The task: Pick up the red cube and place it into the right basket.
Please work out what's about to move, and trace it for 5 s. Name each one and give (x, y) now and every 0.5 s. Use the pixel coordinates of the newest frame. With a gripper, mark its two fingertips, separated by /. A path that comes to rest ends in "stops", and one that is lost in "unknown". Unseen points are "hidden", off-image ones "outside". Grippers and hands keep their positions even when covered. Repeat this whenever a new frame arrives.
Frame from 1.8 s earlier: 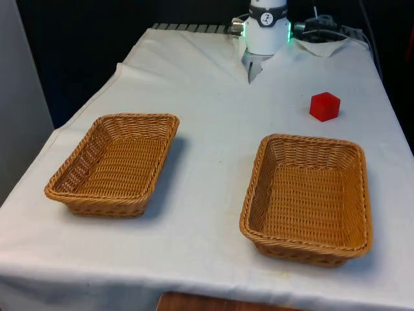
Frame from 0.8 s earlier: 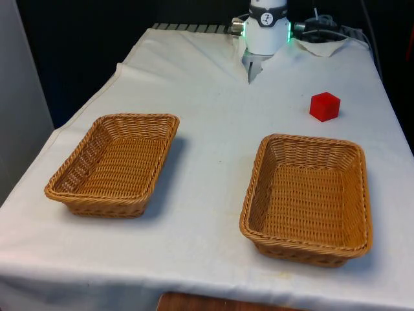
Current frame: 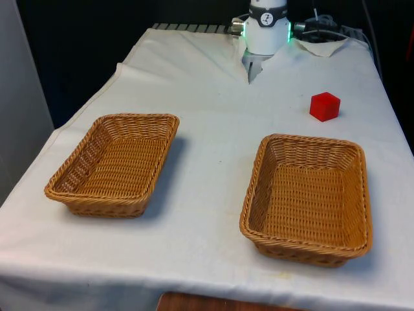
black two-finger gripper: outside outside (326, 14)/(375, 10) (329, 24)/(373, 19) (330, 38)/(372, 32) (333, 58)/(373, 49) (335, 73)/(371, 63) (326, 82)/(359, 72) (317, 94)/(349, 83) (309, 105)/(340, 94) (308, 112)/(338, 102)

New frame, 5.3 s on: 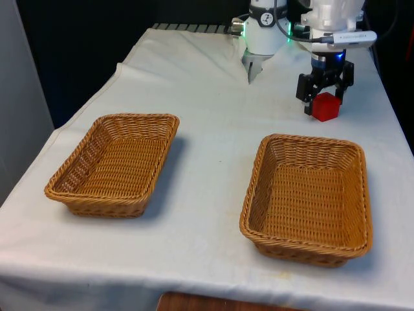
red cube: (325, 106) (322, 108) (322, 97) (318, 81) (310, 68) (299, 61) (285, 59) (269, 58) (252, 56) (235, 59) (218, 65)
black two-finger gripper: (308, 114)/(338, 104) (314, 114)/(333, 104) (312, 105)/(332, 94) (308, 89)/(329, 78) (300, 78)/(322, 66) (287, 70)/(311, 59) (273, 68)/(297, 57) (256, 67)/(282, 58) (239, 65)/(265, 58) (221, 68)/(248, 64) (204, 73)/(231, 71)

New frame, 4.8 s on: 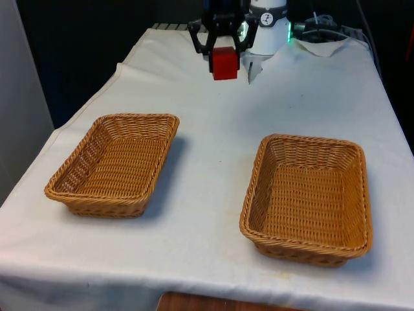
red cube: (224, 64) (207, 67) (189, 74) (173, 77) (164, 85) (156, 95) (145, 108) (129, 119) (124, 141) (121, 148) (121, 148)
black two-finger gripper: (211, 72)/(238, 69) (193, 75)/(221, 74) (175, 81)/(203, 81) (160, 83)/(187, 84) (150, 91)/(178, 93) (142, 100)/(170, 103) (131, 113)/(159, 117) (116, 123)/(144, 128) (111, 144)/(138, 149) (105, 141)/(144, 147) (101, 129)/(142, 135)

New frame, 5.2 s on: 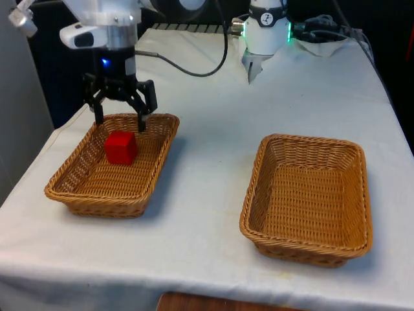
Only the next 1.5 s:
black two-finger gripper: (100, 124)/(141, 131) (102, 104)/(147, 110) (113, 88)/(162, 93) (129, 80)/(181, 84)

